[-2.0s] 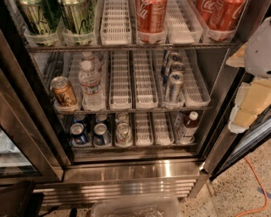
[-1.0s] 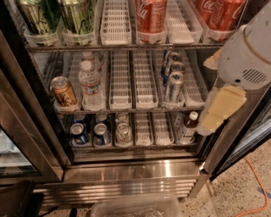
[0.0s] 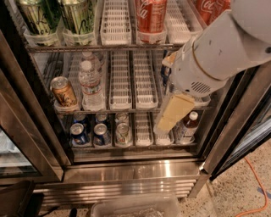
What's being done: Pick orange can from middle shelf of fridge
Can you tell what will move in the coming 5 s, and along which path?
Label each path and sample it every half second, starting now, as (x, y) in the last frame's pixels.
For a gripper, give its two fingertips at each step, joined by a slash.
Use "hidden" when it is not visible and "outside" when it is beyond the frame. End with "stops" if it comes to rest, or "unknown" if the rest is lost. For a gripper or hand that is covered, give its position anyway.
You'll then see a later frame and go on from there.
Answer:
robot gripper: (157, 133)/(163, 62) (136, 140)/(146, 71) (116, 147)/(129, 79) (101, 152)/(117, 86) (98, 153)/(116, 87) (80, 157)/(106, 90) (65, 156)/(98, 89) (57, 154)/(94, 90) (55, 153)/(96, 91) (46, 154)/(95, 98) (34, 148)/(89, 100)

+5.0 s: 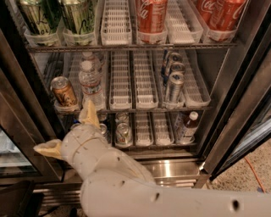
robot gripper: (34, 148)/(89, 100) (24, 139)/(81, 95) (18, 133)/(77, 93) (18, 132)/(77, 92) (20, 129)/(78, 91) (25, 123)/(81, 90) (29, 116)/(82, 89) (36, 111)/(79, 90) (40, 108)/(77, 92) (42, 107)/(75, 92) (40, 106)/(72, 92)

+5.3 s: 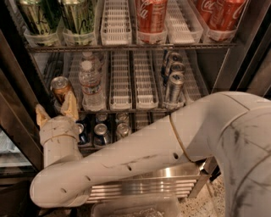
robot gripper: (38, 105)/(70, 91) (47, 101)/(73, 91) (46, 104)/(74, 93) (46, 107)/(73, 96) (50, 107)/(77, 97) (45, 108)/(78, 95) (43, 106)/(78, 92) (48, 103)/(76, 92) (53, 100)/(75, 91) (48, 102)/(75, 91) (48, 99)/(75, 88)

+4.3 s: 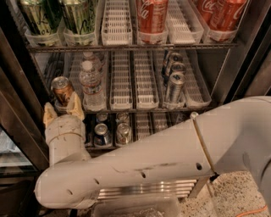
orange can: (64, 92) (64, 92) (64, 91) (65, 91) (64, 89) (64, 88) (64, 88) (64, 88) (61, 83) (57, 79) (58, 81)
robot gripper: (47, 103)/(75, 92) (48, 100)/(75, 89) (49, 96)/(76, 87) (51, 93)/(78, 84) (50, 91)/(78, 83) (50, 89)/(77, 82) (51, 89)/(76, 82) (51, 89)/(76, 82) (48, 86)/(73, 78) (44, 83)/(70, 72) (45, 86)/(72, 74)

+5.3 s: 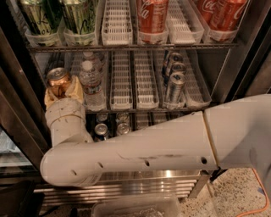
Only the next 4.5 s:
orange can: (61, 83) (67, 84) (75, 76) (83, 64) (80, 65) (82, 66) (86, 72) (97, 85) (118, 84) (143, 78)
robot gripper: (48, 89)/(75, 76) (54, 90)/(81, 77) (61, 84)/(89, 69) (68, 73)/(97, 57) (64, 76)/(93, 58) (65, 77)/(95, 59) (67, 82)/(100, 66) (77, 91)/(113, 80) (96, 86)/(135, 83) (120, 75)/(160, 81)

